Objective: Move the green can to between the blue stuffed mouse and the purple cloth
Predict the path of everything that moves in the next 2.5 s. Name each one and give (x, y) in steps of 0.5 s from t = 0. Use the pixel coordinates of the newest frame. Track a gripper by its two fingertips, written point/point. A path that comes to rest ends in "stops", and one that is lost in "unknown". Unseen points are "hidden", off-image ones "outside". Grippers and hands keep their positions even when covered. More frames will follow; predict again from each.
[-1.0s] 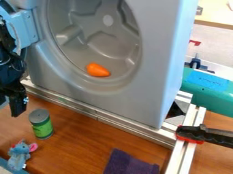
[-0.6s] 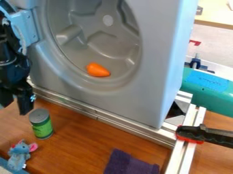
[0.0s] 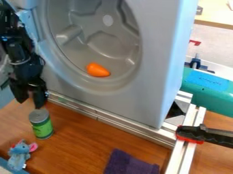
green can: (41, 124) (41, 124) (41, 124) (52, 130) (73, 147) (77, 149)
black robot gripper: (38, 108)/(21, 103) (35, 114)/(17, 108) (33, 117)/(16, 111) (48, 125)/(31, 124) (73, 138)/(57, 140) (64, 115)/(47, 112)

